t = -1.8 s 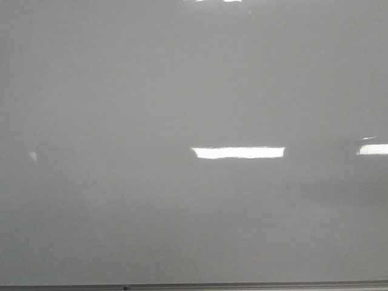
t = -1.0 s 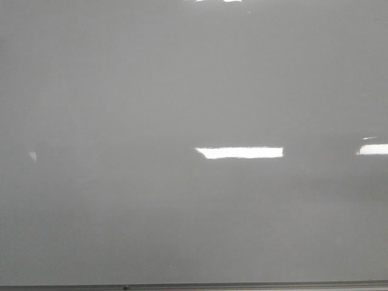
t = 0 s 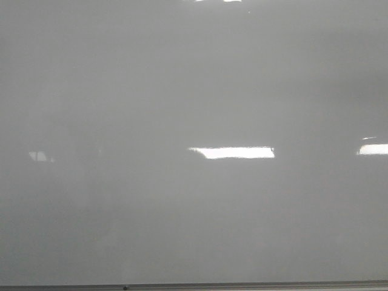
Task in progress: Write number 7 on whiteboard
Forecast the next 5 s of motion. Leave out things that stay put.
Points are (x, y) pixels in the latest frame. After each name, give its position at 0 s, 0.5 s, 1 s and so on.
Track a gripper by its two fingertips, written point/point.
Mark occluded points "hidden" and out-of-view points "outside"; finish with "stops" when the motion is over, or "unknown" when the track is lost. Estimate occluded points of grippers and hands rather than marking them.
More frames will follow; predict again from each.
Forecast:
whiteboard marker with taped red piece: hidden hidden hidden hidden hidden hidden hidden hidden (66, 22) (176, 61) (177, 61)
left gripper: outside outside outside outside outside outside outside outside (54, 57)/(50, 45) (149, 118)/(143, 100) (151, 118)/(145, 101)
right gripper: outside outside outside outside outside outside outside outside outside (347, 83)/(326, 51) (232, 59)/(206, 32)

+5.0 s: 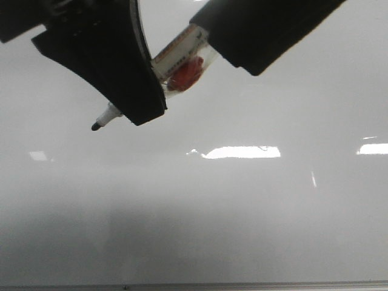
whiteboard marker with taped red piece: (177, 61) (179, 59) (179, 59) (196, 47) (214, 35) (231, 24) (269, 25) (261, 75) (275, 53) (262, 25) (236, 4)
left gripper: (151, 118)/(145, 101) (154, 115)/(148, 98) (155, 116)/(150, 99) outside outside outside outside outside outside outside (198, 34)/(184, 25)
right gripper: (232, 59)/(206, 32) (211, 40)/(205, 27) (211, 41)/(205, 27) (222, 34)/(217, 22) (233, 27)/(229, 17) (245, 21)/(242, 12) (284, 24)/(282, 15) (278, 81)/(276, 70) (326, 55)/(314, 36) (348, 28)/(333, 10) (342, 10)/(330, 0)

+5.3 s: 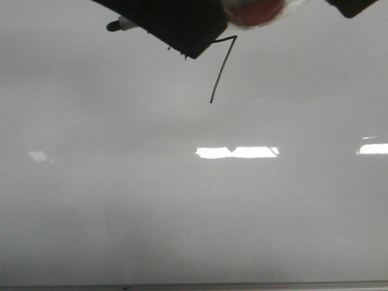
right gripper: (341, 10)/(329, 0) (345, 13)/(335, 0) (384, 2)/(385, 0) outside outside outside outside outside outside outside outside

